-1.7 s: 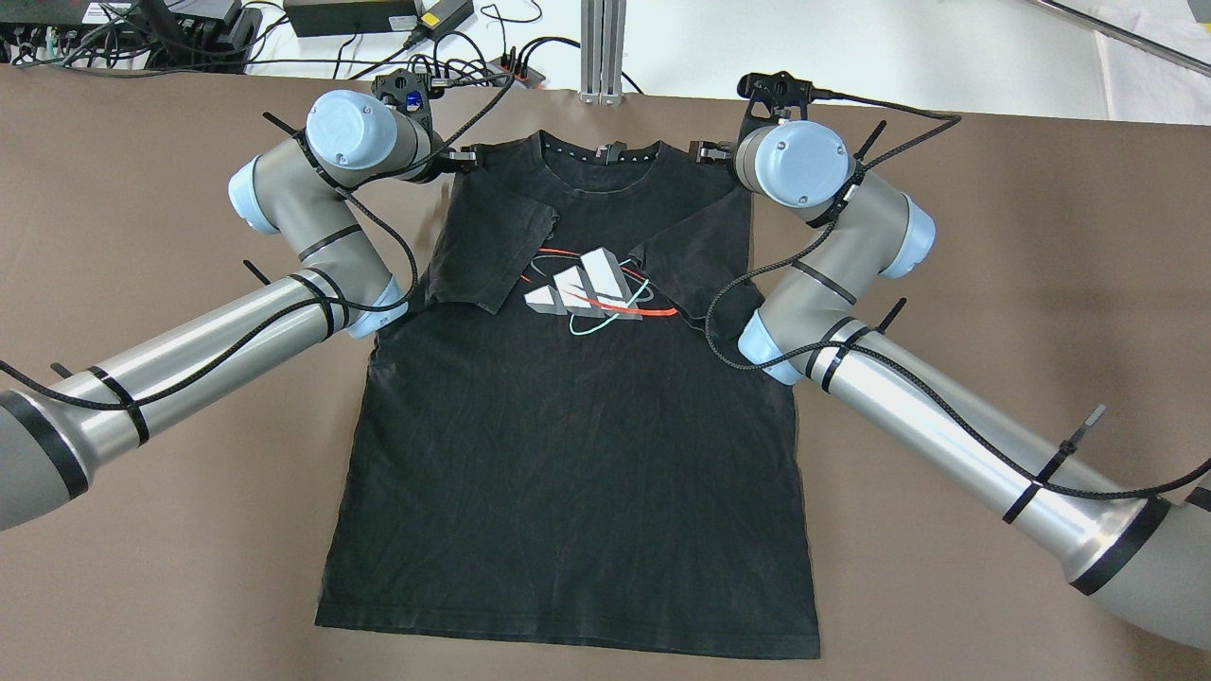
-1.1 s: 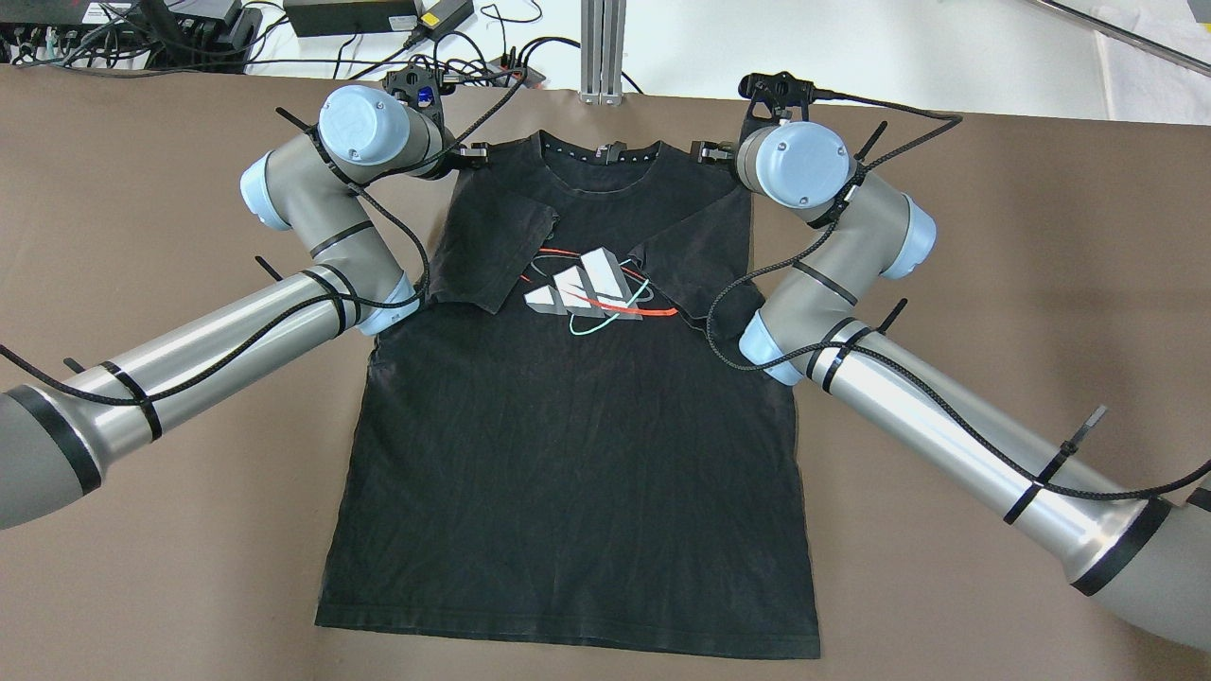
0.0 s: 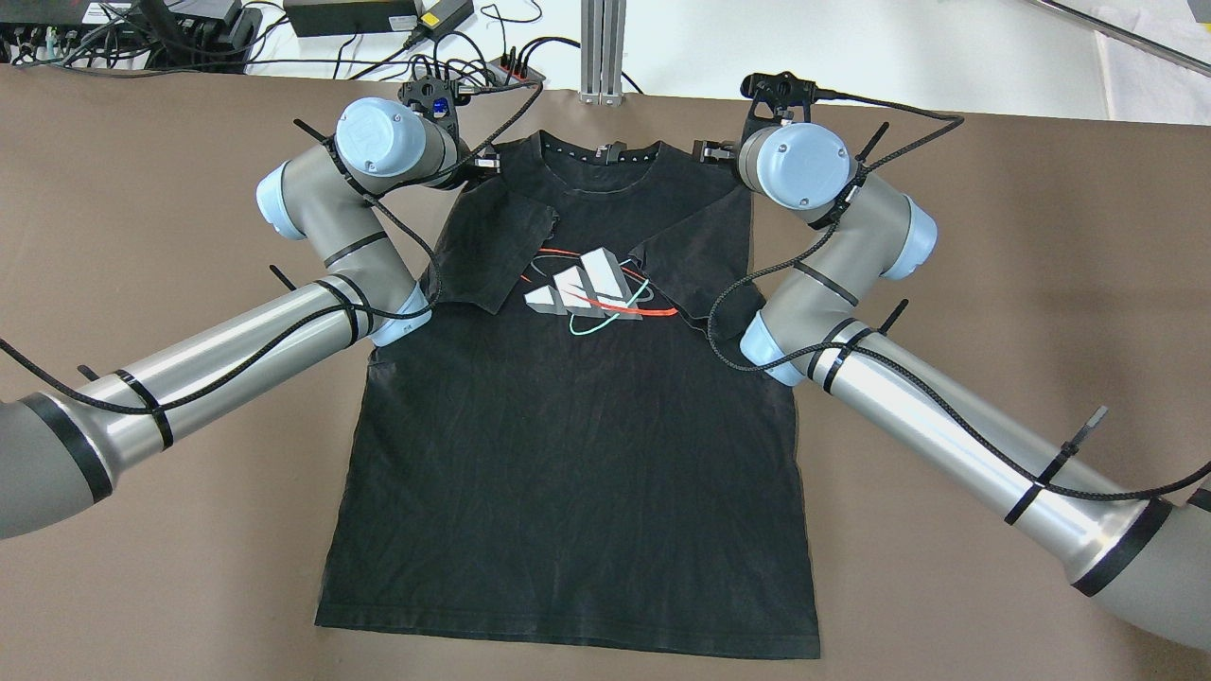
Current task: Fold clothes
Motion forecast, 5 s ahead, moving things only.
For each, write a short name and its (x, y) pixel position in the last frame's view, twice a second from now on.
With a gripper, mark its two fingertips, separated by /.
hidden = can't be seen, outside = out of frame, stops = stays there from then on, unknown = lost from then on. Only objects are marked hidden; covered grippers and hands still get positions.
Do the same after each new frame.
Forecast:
black T-shirt: (579, 412) (578, 408) (574, 402) (567, 392) (560, 384) stops
robot's left gripper: (475, 174)/(479, 173) (472, 165)/(472, 165) (434, 135)/(434, 135) (396, 139)/(415, 140) (370, 131)/(426, 130) (363, 195)/(415, 178) (322, 299)/(376, 277) (304, 390)/(360, 367) (307, 421)/(363, 399) stops
robot's right gripper: (712, 149)/(770, 157) (713, 149)/(771, 158) (712, 149)/(771, 158) (716, 152)/(774, 161) (704, 169)/(763, 178) (717, 239)/(777, 248) (718, 350)/(783, 362) (766, 458)/(827, 471) (764, 554)/(823, 567) (755, 590)/(815, 602) (751, 598)/(809, 608)

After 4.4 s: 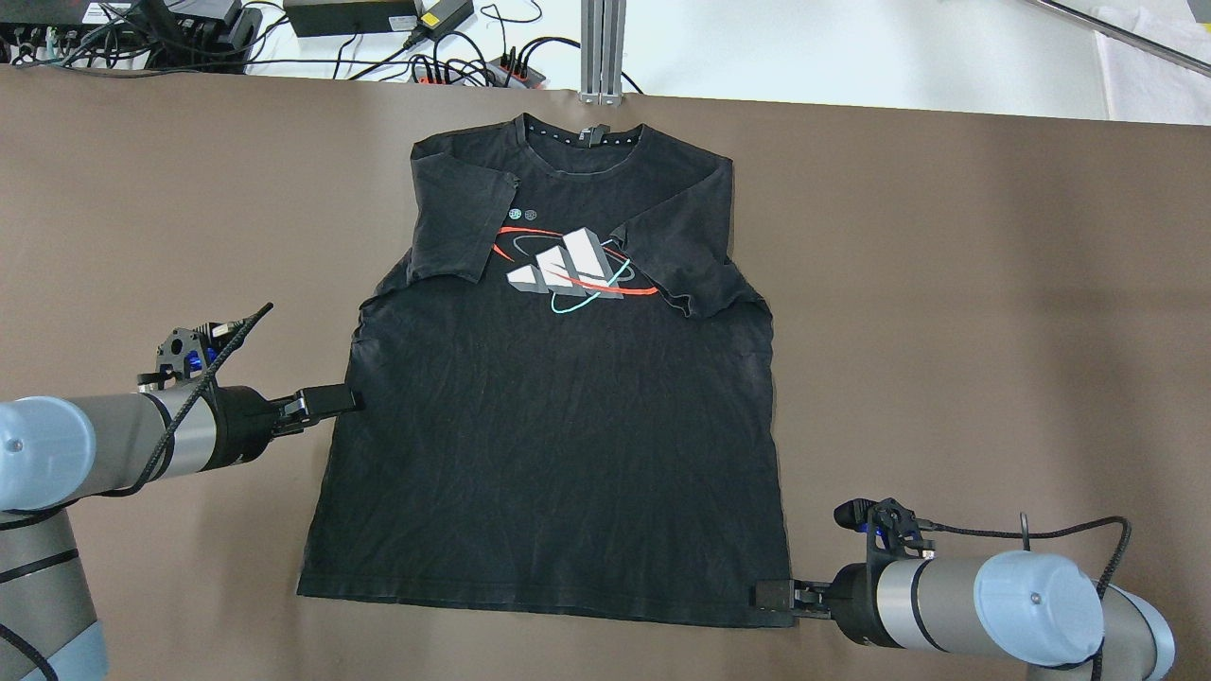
robot's left gripper: (307, 422)/(363, 400) (306, 422)/(362, 401) (306, 422)/(363, 402) (305, 422)/(362, 402) (306, 423)/(363, 402) (306, 461)/(363, 442) (283, 524)/(343, 507) (292, 556)/(353, 541) (293, 569)/(354, 555) (314, 567)/(347, 560) (336, 564)/(338, 563)
robot's right gripper: (758, 585)/(817, 597) (752, 597)/(811, 608) (754, 602)/(797, 609) (756, 603)/(786, 608) (765, 603)/(767, 603) (764, 597)/(765, 597) (762, 595)/(764, 595) (765, 589)/(766, 590) stops

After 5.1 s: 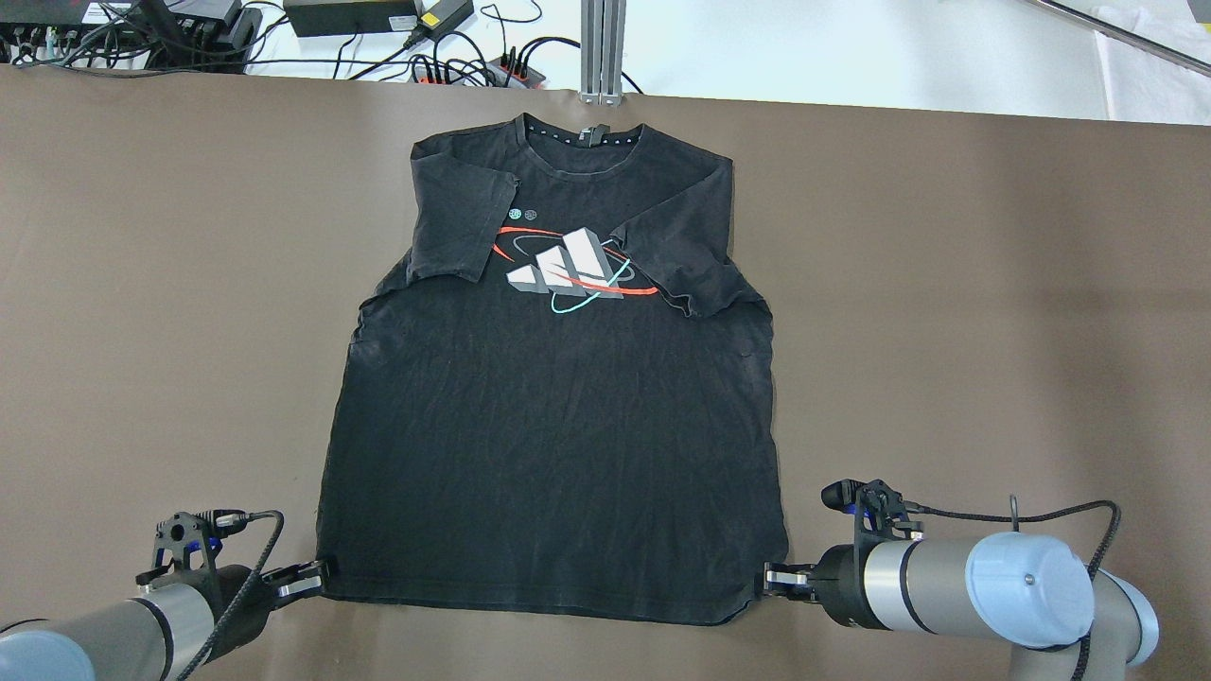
black T-shirt: (560, 384) (549, 419) (557, 468) (566, 471) (576, 474) (585, 477) (578, 453) (576, 435) (575, 423) (574, 416) (573, 398)
robot's left gripper: (334, 567)/(336, 566) (310, 577)/(312, 576) (268, 640)/(270, 640) outside (232, 610)/(233, 610) (307, 518)/(308, 518) (343, 397)/(345, 396) (372, 327)/(374, 326) (393, 301)/(395, 300) (381, 292)/(382, 291) (364, 280)/(365, 279)
robot's right gripper: (757, 581)/(759, 582) (761, 610)/(763, 610) outside outside (879, 671)/(880, 671) (876, 553)/(877, 554) (826, 452)/(827, 452) (808, 391)/(810, 392) (781, 353)/(782, 354) (790, 340)/(791, 340) (807, 330)/(808, 330)

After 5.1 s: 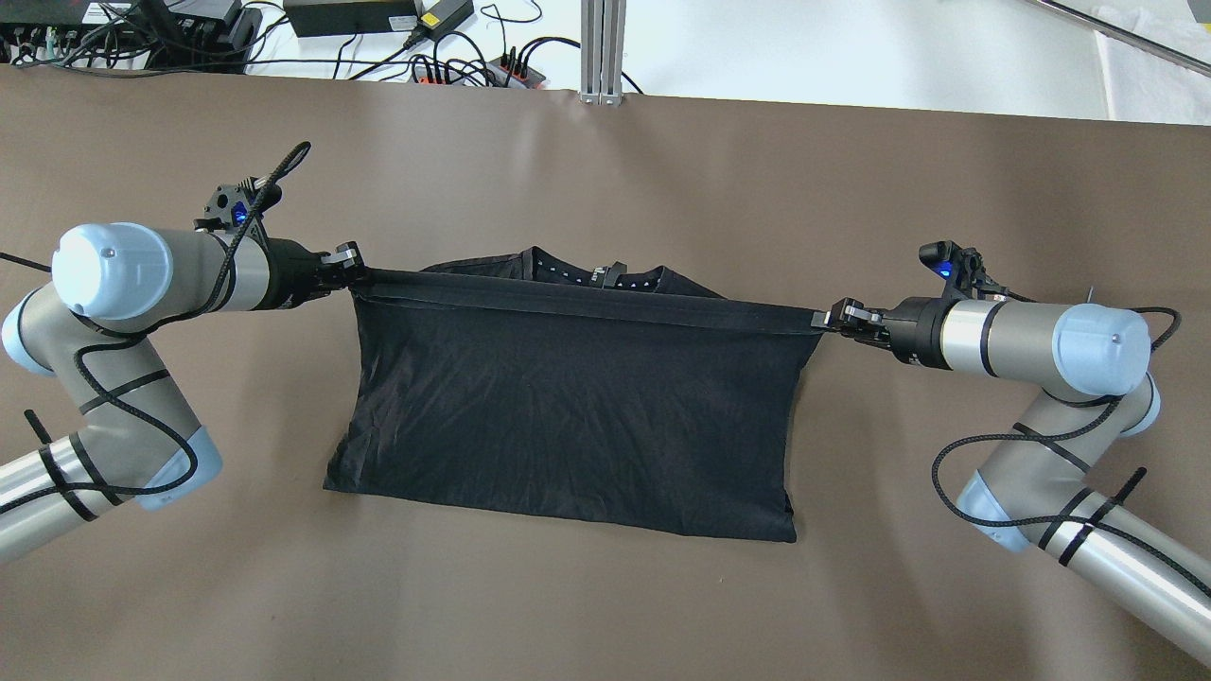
robot's left gripper: (366, 278)/(368, 277) (389, 265)/(391, 264) (392, 263)/(393, 262) (380, 265)/(382, 264) (382, 265)/(384, 264) (389, 260)/(392, 259) (360, 246)/(394, 228) (341, 237)/(392, 209) stops
robot's right gripper: (810, 325)/(811, 325) (809, 307)/(810, 307) (787, 292)/(789, 292) (802, 286)/(803, 287) (804, 281)/(806, 282) (794, 275)/(795, 276) (784, 268)/(807, 282) (770, 308)/(814, 339) (773, 417)/(821, 450) (771, 479)/(821, 510) (756, 501)/(805, 529)

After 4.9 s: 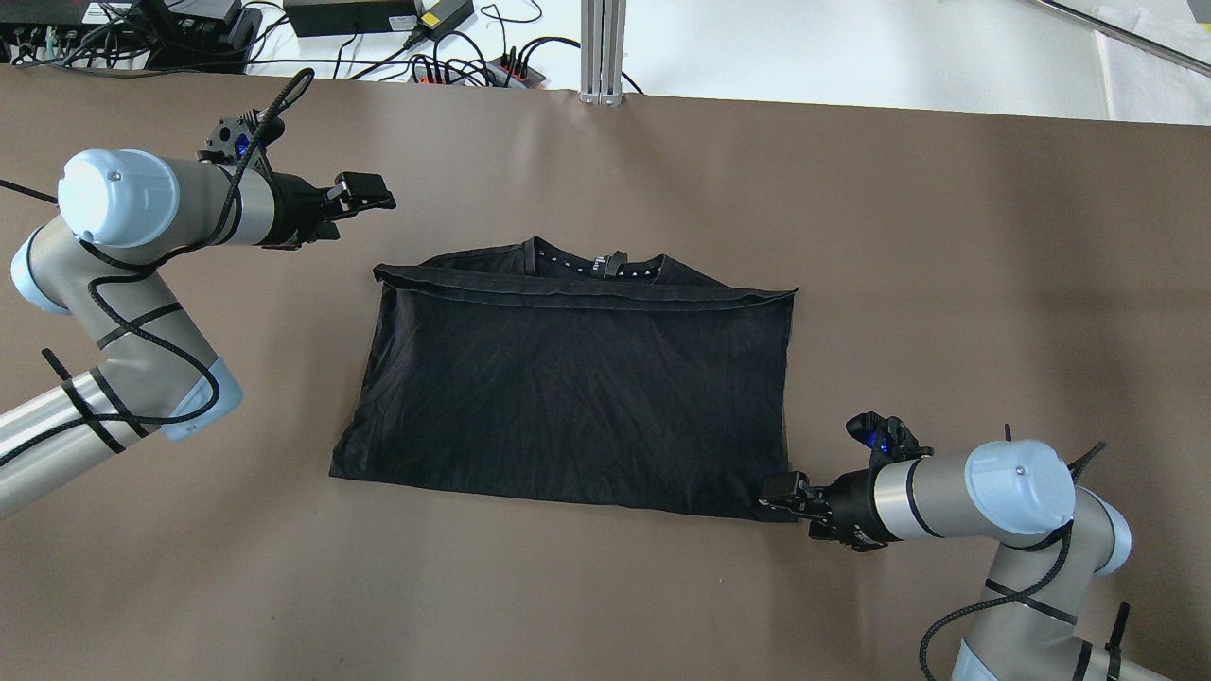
black T-shirt: (575, 384) (575, 384) (576, 389) (586, 440) (596, 484) stops
robot's left gripper: (341, 230)/(393, 202) (341, 231)/(393, 202) (340, 231)/(392, 203) (337, 232)/(389, 204) (336, 230)/(387, 202) (337, 232)/(388, 204) (315, 293)/(367, 266) (314, 381)/(367, 356) (339, 433)/(393, 411) (317, 446)/(372, 425) (324, 454)/(378, 435)
robot's right gripper: (758, 497)/(809, 526) (760, 509)/(785, 523) (781, 500)/(782, 501) (755, 579)/(757, 580) outside outside (693, 608)/(752, 633) (716, 537)/(773, 565) (727, 512)/(784, 540) stops

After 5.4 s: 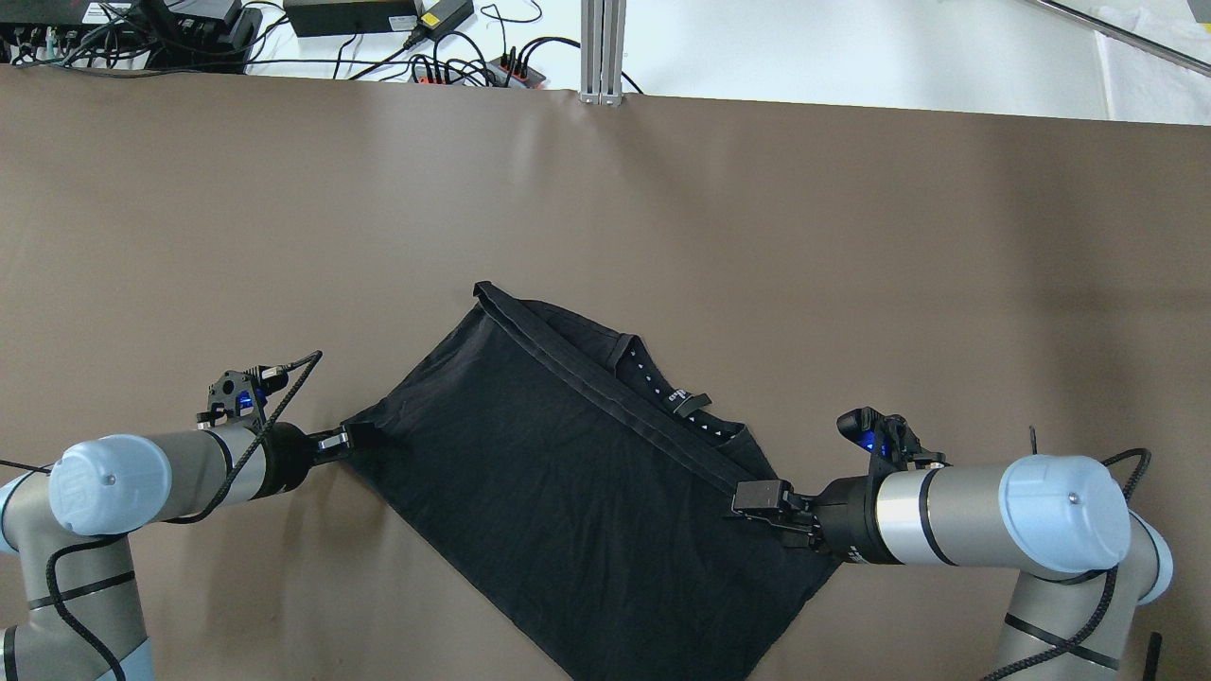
black T-shirt: (596, 492) (596, 492) (591, 486) (586, 480) (578, 436) (587, 412) (590, 399) stops
robot's left gripper: (346, 450)/(383, 437) (374, 446)/(375, 446) (367, 417)/(368, 417) (380, 329)/(381, 328) (454, 251)/(455, 251) (514, 207)/(515, 207) (516, 199)/(517, 198) (495, 184)/(523, 174) (457, 163)/(515, 141) (446, 162)/(504, 138) (437, 179)/(495, 155)
robot's right gripper: (724, 506)/(781, 534) (724, 505)/(780, 533) (724, 506)/(780, 534) (723, 507)/(779, 535) (721, 502)/(777, 529) (721, 501)/(777, 529) (722, 501)/(778, 528) (719, 498)/(775, 525) (683, 474)/(743, 489) (668, 441)/(730, 449) (691, 399)/(754, 407)

